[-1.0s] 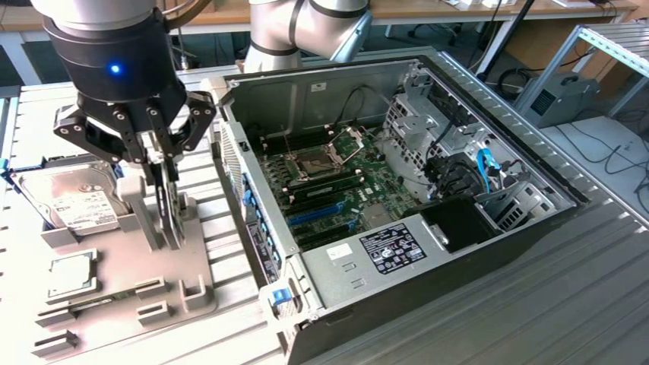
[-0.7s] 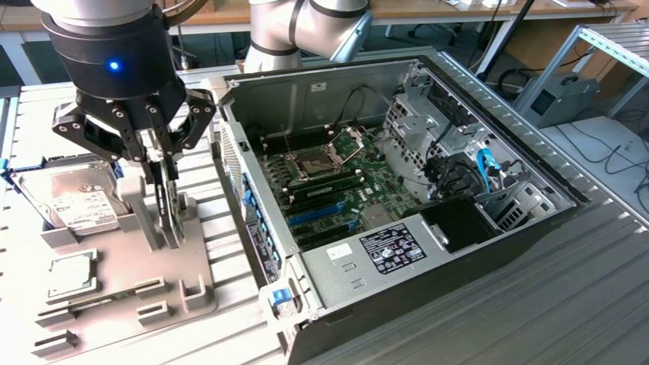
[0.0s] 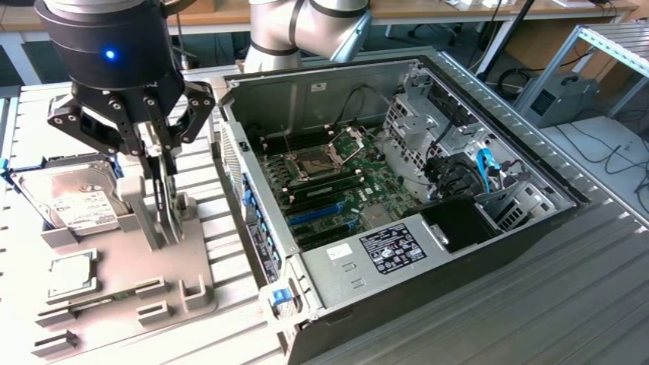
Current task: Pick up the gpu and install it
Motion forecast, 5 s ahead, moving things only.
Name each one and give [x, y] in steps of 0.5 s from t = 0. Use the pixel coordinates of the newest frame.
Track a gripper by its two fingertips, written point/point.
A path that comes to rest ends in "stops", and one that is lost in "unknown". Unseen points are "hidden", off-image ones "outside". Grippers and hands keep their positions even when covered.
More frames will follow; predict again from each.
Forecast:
graphics card: [164, 188] [163, 185] [162, 180] [161, 176] [160, 173] [159, 169] [158, 166] [156, 162] [157, 160] stops
gripper: [171, 171]/[155, 174] [170, 168]/[153, 171] [169, 164]/[152, 167] [168, 160]/[151, 163] [167, 157]/[150, 160] [166, 152]/[148, 155] [165, 149]/[147, 152] [164, 145]/[146, 149] [163, 142]/[144, 145] stops

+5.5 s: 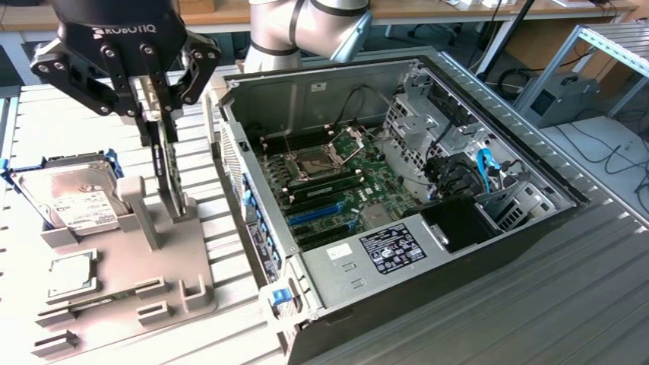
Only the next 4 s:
graphics card: [162, 154] [174, 152] [185, 149] [196, 147] [210, 144] [225, 141] [237, 139] [257, 136] [269, 134]
gripper: [171, 138]/[153, 141] [182, 136]/[164, 139] [194, 134]/[176, 137] [206, 132]/[189, 135] [217, 130]/[200, 132] [230, 127]/[213, 130] [242, 125]/[225, 128] [255, 122]/[239, 125] [273, 120]/[258, 122]

